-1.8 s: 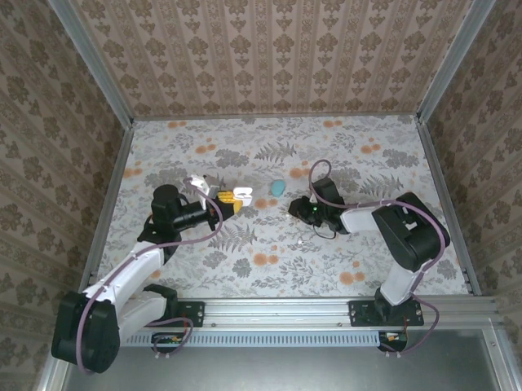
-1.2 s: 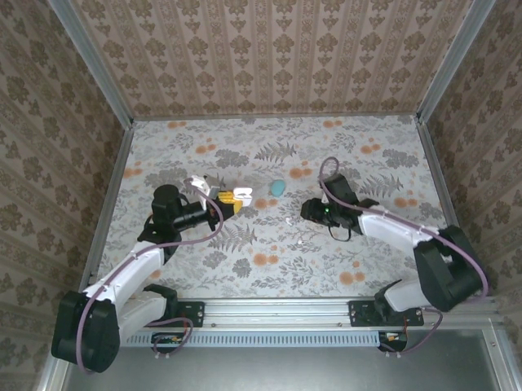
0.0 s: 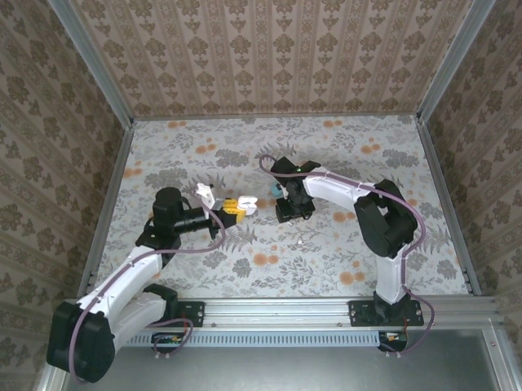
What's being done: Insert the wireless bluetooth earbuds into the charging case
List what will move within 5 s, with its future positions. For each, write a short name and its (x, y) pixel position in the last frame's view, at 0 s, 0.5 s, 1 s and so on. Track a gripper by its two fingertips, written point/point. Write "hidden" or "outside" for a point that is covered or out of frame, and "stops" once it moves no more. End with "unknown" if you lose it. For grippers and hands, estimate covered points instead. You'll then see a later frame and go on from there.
white charging case: (247, 205) (247, 206) (247, 207) (248, 207) (253, 203) (257, 190) (255, 182) (254, 180) stops
robot's left gripper: (242, 208)/(243, 210) (242, 209)/(243, 211) (242, 210)/(243, 213) (243, 211)/(244, 213) (250, 208)/(251, 210) (252, 192)/(254, 195) (254, 187)/(256, 189) (254, 185)/(255, 187) (253, 183)/(254, 185) stops
robot's right gripper: (285, 220)/(297, 217) (283, 221)/(295, 217) (286, 220)/(294, 218) (287, 217)/(294, 216) (286, 185)/(293, 185) (271, 170)/(276, 171) (256, 171)/(262, 172) (256, 173)/(261, 175) (253, 175)/(258, 176) (250, 176)/(255, 178) (247, 178)/(253, 180)

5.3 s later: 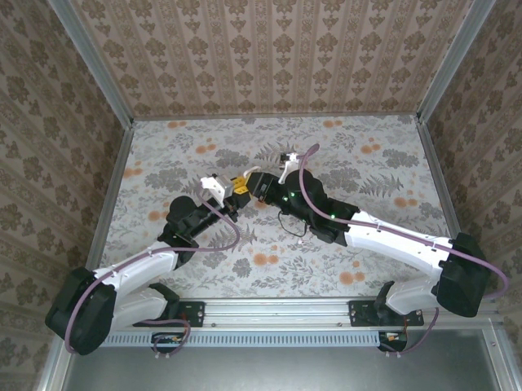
robot's right gripper: (247, 178)/(254, 180) (248, 184)/(257, 186) (255, 182)/(266, 185) (253, 185)/(262, 185) (243, 187)/(249, 186) (246, 182)/(251, 182) (247, 182)/(250, 182) (246, 185)/(248, 185) (246, 184)/(248, 184) (249, 182)/(251, 182) (274, 187)/(280, 188)

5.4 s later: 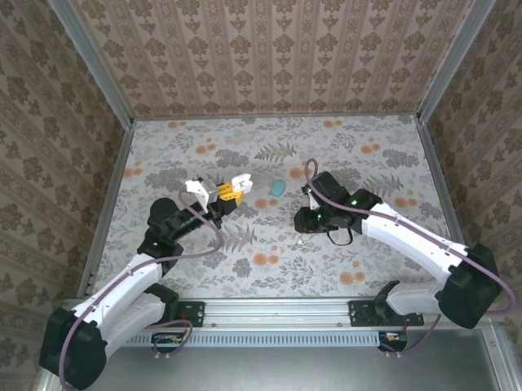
robot's right gripper: (297, 225)/(305, 225) (299, 241)/(311, 234) (300, 242)/(310, 233) (302, 245)/(308, 238) (300, 245)/(304, 242) (289, 237)/(300, 235) (289, 236)/(299, 233) (292, 240)/(302, 237) (296, 241)/(305, 238) stops

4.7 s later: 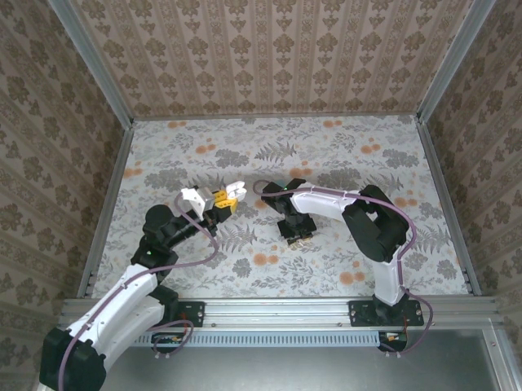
white charging case: (236, 191) (238, 192) (240, 192) (246, 191) (249, 191) (250, 192) (251, 192) stops
white earbud: (240, 192) (242, 193) (244, 193) (249, 192) (251, 192) stops
white earbud: (300, 241) hidden hidden (255, 189) stops
robot's left gripper: (232, 196)/(234, 198) (232, 196)/(234, 198) (236, 197)/(237, 199) (244, 193)/(245, 196) (246, 195)/(246, 197) (245, 195)/(246, 198) (246, 196)/(247, 198) (249, 196)/(250, 199) stops
robot's right gripper: (296, 241)/(303, 239) (296, 234)/(302, 232) (285, 204)/(292, 203) (260, 188)/(265, 186) (256, 185)/(259, 183) (256, 185)/(259, 183) (256, 188)/(260, 185) (259, 193)/(262, 190) (259, 193)/(264, 188) (259, 191)/(265, 187) (268, 188)/(276, 184)

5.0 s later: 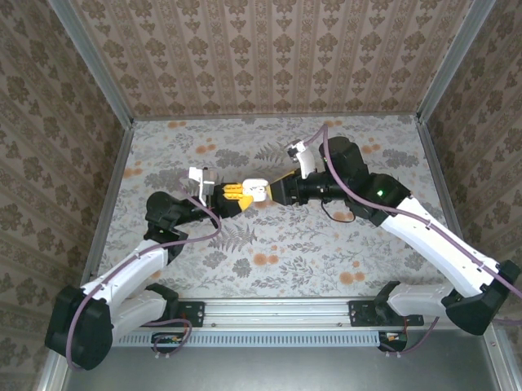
white charging case: (254, 190) (257, 188) (260, 187) (262, 184) (261, 179) (261, 175) (264, 171) (270, 179) (267, 225) (262, 245) (263, 245)
white earbud: (254, 191) (258, 190) (262, 188) (264, 187) hidden hidden hidden hidden hidden hidden hidden
robot's left gripper: (250, 193)/(251, 195) (250, 192)/(250, 195) (256, 189)/(256, 192) (258, 188)/(258, 191) (257, 185)/(258, 187) (256, 178)/(256, 179) (258, 169)/(257, 170) (228, 159)/(240, 174) (196, 179)/(218, 183) (182, 185)/(206, 185) (146, 208)/(174, 202)
robot's right gripper: (268, 189)/(276, 184) (268, 183)/(278, 178) (266, 165)/(273, 166) (260, 173)/(264, 174) (269, 184)/(273, 182) (267, 180)/(273, 178) (262, 172)/(264, 172) (278, 174)/(281, 175) (262, 238)/(265, 239) (259, 242)/(281, 243) (342, 180)/(372, 185)

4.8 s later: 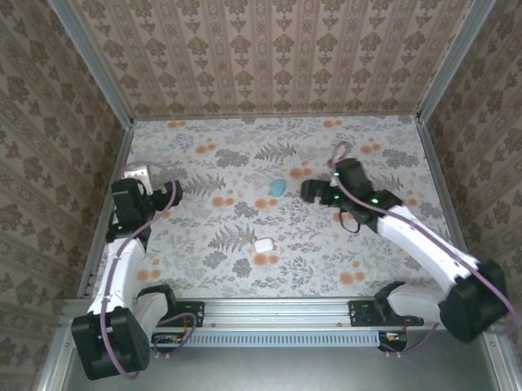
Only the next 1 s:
robot's left gripper: (147, 190)/(175, 184) (149, 196)/(178, 192) (158, 186)/(186, 185)
robot's right gripper: (304, 190)/(332, 192) (352, 186)/(382, 190) (356, 185)/(384, 187)

